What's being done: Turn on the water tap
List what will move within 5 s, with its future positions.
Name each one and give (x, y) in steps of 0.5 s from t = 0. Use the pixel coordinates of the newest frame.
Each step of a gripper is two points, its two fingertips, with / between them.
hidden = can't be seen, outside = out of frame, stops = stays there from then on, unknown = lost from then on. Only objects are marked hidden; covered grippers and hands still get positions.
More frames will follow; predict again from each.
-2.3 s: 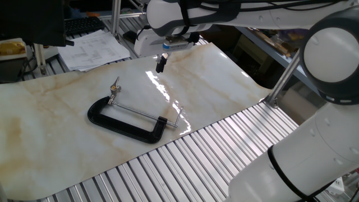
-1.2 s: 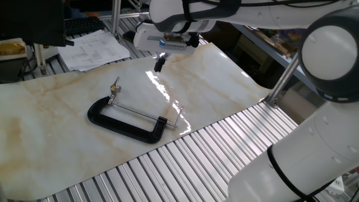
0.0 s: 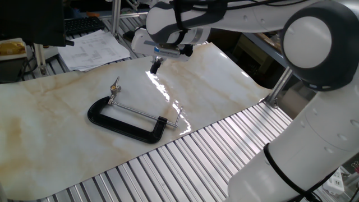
gripper: (153, 73)/(153, 73) (152, 73)/(152, 73) (152, 73)/(152, 73) (149, 76)/(149, 76) (142, 81)/(142, 81) (134, 81)/(134, 81) (132, 82)/(132, 82) (128, 80)/(128, 80) stops

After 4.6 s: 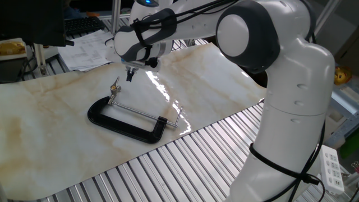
gripper: (129, 80)/(129, 80) (128, 81)/(128, 81) (126, 83)/(126, 83) (123, 84)/(123, 84) (121, 83)/(121, 83) (119, 82)/(119, 82) (113, 82)/(113, 82) (110, 83)/(110, 83) (107, 84)/(107, 84) stops

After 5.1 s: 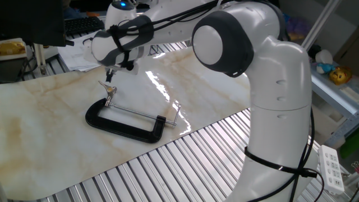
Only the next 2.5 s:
gripper: (108, 82)/(108, 82) (118, 77)/(118, 77) (129, 76)/(129, 76) (130, 77)/(130, 77) stops

